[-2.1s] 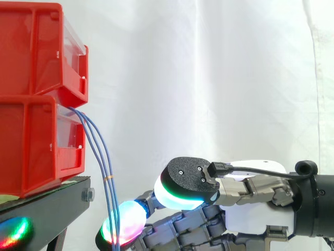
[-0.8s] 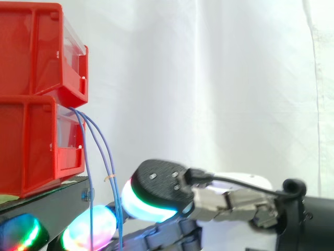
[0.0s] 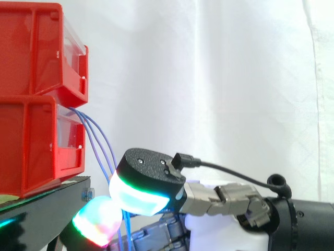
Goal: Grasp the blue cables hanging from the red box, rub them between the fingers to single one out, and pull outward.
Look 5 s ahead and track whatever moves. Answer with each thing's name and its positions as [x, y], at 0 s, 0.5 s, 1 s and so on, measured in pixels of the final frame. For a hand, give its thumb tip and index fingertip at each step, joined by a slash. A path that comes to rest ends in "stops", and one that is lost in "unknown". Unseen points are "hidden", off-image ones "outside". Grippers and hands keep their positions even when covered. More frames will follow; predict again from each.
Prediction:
blue cable: [109, 180] [131, 177] [131, 174] [131, 174] [131, 174] [133, 174] [140, 172] [148, 164] [162, 152] [175, 141] [178, 142]
blue cable with yellow tag: [114, 175] [130, 172] [131, 172] [131, 172] [131, 172] [133, 171] [139, 169] [148, 162] [162, 151] [177, 141] [171, 146]
blue cable: [117, 172] [132, 170] [133, 170] [132, 170] [132, 170] [134, 170] [141, 168] [149, 160] [164, 151] [178, 141] [172, 145]
five-fingered robot hand: [117, 196]/[106, 204] [142, 170]/[130, 184] [137, 182]/[132, 189] [136, 181]/[132, 190] [135, 179]/[132, 191] [136, 180]/[135, 192] [140, 179]/[142, 190] [146, 166]/[149, 179] [160, 151]/[163, 162] [174, 135]/[177, 146] [178, 142]/[178, 148]

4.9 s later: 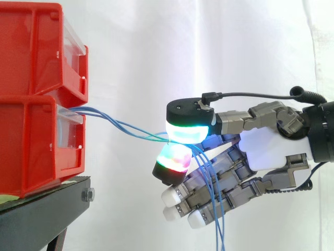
blue cable: [177, 142] [179, 142] [180, 143] [182, 144] [183, 143] [183, 134] [184, 125] [188, 114] [192, 102] [196, 93] [201, 94]
blue cable with yellow tag: [177, 143] [144, 161] [138, 165] [138, 165] [138, 165] [138, 163] [139, 161] [143, 157] [148, 153] [151, 149] [151, 149]
blue cable: [178, 141] [146, 161] [140, 166] [140, 166] [140, 166] [140, 165] [141, 163] [146, 158] [150, 153] [153, 149] [154, 149]
five-fingered robot hand: [176, 138]/[178, 148] [187, 159]/[178, 149] [185, 153]/[177, 149] [181, 140]/[176, 148] [176, 128]/[174, 146] [174, 121]/[172, 138] [173, 113]/[171, 129] [176, 101]/[174, 117] [179, 89]/[178, 104] [182, 80]/[181, 95] [184, 84]/[185, 96]

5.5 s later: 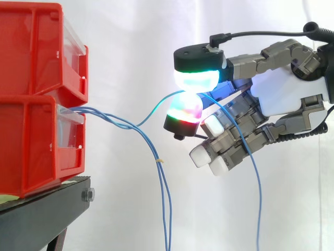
blue cable: [206, 96] [210, 98] [205, 96] [208, 101] [207, 101] [214, 98] [202, 94] [215, 95] [205, 97] [212, 98] [210, 98]
blue cable with yellow tag: [151, 149] [151, 149] [151, 149] [150, 154] [145, 158] [126, 168] [128, 167] [126, 168] stops
blue cable: [154, 149] [154, 149] [154, 149] [152, 153] [148, 156] [141, 159] stops
robot's hand: [213, 101] [212, 99] [213, 101] [213, 105] [213, 106] [212, 106] [211, 103] [211, 100] [213, 100] [215, 103] [219, 105]

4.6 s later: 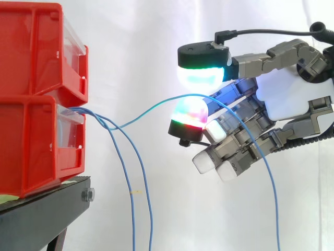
blue cable: [213, 99] [210, 98] [208, 98] [206, 98] [208, 98] [209, 99] [208, 101] [210, 101] [210, 100] [209, 100] [207, 100]
five-fingered robot hand: [189, 88]/[193, 100] [192, 92]/[194, 100] [191, 92]/[194, 100] [190, 92]/[194, 100] [190, 90]/[194, 100] [191, 90]/[194, 101] [194, 93]/[196, 102] stops

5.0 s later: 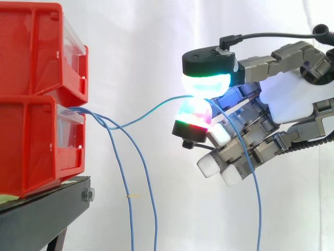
blue cable: [207, 100] [207, 102] [205, 127] [203, 140] [201, 135] stops
blue cable with yellow tag: [122, 170] [122, 170] [117, 172] [113, 173] [111, 173] stops
blue cable: [143, 159] [144, 159] [138, 162] [134, 164] stops
five-fingered robot hand: [194, 93]/[197, 102] [196, 96]/[199, 104] [208, 125]/[208, 132] [214, 141]/[213, 148] [213, 137]/[212, 145] stops

